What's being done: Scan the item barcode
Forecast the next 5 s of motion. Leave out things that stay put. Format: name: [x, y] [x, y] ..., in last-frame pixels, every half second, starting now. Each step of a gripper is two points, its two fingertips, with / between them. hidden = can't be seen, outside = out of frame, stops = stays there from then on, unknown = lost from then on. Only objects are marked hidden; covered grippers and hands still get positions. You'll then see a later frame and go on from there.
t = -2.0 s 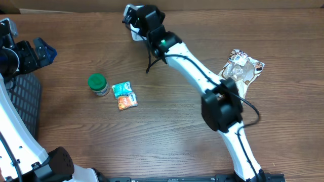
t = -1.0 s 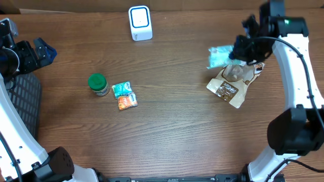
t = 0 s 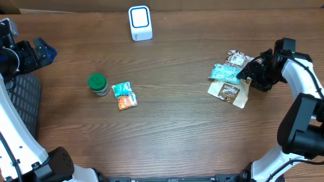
large teal packet: [226, 74] [213, 70] [213, 70] [213, 70] [213, 70] [213, 70] [213, 70] [213, 70] hidden hidden hidden
small orange tissue pack: [128, 102] [128, 102] [128, 102] [127, 102] [126, 103] [126, 103] [139, 93] [152, 84] [158, 88] [161, 95] [161, 95]
robot's right gripper: [238, 77]/[250, 84] [229, 65]/[245, 71] [160, 71]/[180, 68] [137, 85]/[144, 82] [131, 99]/[139, 96] [131, 100]/[133, 99] [141, 99]/[141, 99] [163, 80]/[163, 80] [163, 93]/[175, 94] [180, 82]/[182, 82] [187, 81]/[187, 81]

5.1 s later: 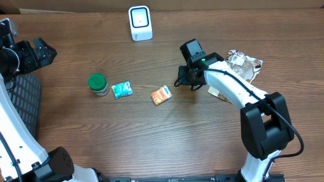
small orange tissue pack: [161, 95] [161, 95] [159, 96] [157, 97] [156, 98] [156, 98] [153, 100] [155, 99] [159, 93] stops
robot's right gripper: [186, 80]/[186, 80] [180, 83]/[180, 83] [173, 96]/[173, 96] [168, 112]/[168, 112] [167, 90]/[177, 91] [164, 95]/[171, 95] [161, 99]/[165, 99] [163, 99]/[163, 99] [168, 87]/[169, 87] [168, 87]/[174, 88] [169, 86]/[175, 86]

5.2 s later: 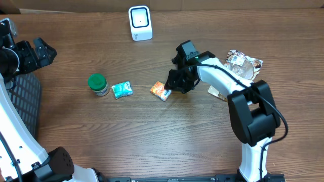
small orange tissue pack: [160, 91] [159, 91] [156, 86] [158, 74] [160, 67] [161, 65] [164, 75] [169, 70] [150, 2] hidden hidden
robot's right gripper: [167, 90]/[173, 90] [167, 92]/[170, 92] [160, 91]/[160, 91] [167, 76]/[167, 76] [167, 75]/[167, 75] [168, 68]/[168, 68] [173, 81]/[173, 81] [183, 73]/[183, 73] [161, 1]/[161, 1] [149, 6]/[150, 6] [146, 10]/[146, 10]

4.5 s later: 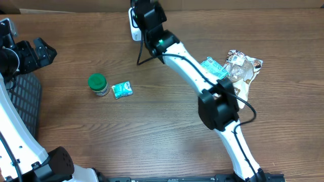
small orange tissue pack: hidden hidden hidden [128, 22] [172, 32] [223, 54] [235, 70] stops
robot's right gripper: [149, 6]/[150, 6] [146, 10]/[146, 10] [145, 10]/[145, 10] [138, 23]/[139, 23] [190, 36]/[190, 36] [240, 62]/[240, 62] [239, 71]/[245, 74] [227, 58]/[236, 62] [150, 58]/[160, 57] [122, 81]/[131, 76] [126, 81]/[134, 76]

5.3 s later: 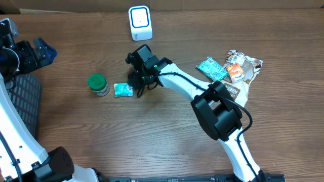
small teal tissue pack: [124, 89] [136, 96] [136, 98] [136, 99] [135, 99] [136, 98] [137, 94] hidden [143, 88] stops
robot's right gripper: [132, 84]/[140, 79] [147, 95]/[157, 90] [144, 95]/[146, 94] [135, 96]/[135, 96] [126, 103]/[126, 103] [131, 101]/[131, 100] [133, 93]/[134, 92] [135, 87]/[135, 87] [149, 77]/[149, 77] [144, 83]/[144, 83] [145, 90]/[146, 89]

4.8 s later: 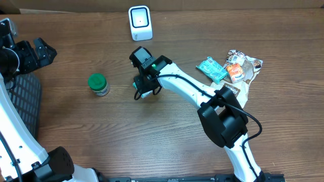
small teal tissue pack: [143, 88] [142, 89] [143, 88] [143, 88] [143, 88] [142, 89] [146, 82] [152, 69] [158, 57] [161, 52] [160, 53]
robot's right gripper: [146, 87]/[146, 87] [142, 90]/[146, 89] [148, 80]/[154, 78] [151, 90]/[160, 89] [147, 92]/[156, 91] [149, 93]/[150, 93] [151, 80]/[151, 80] [168, 60]/[168, 60] stops

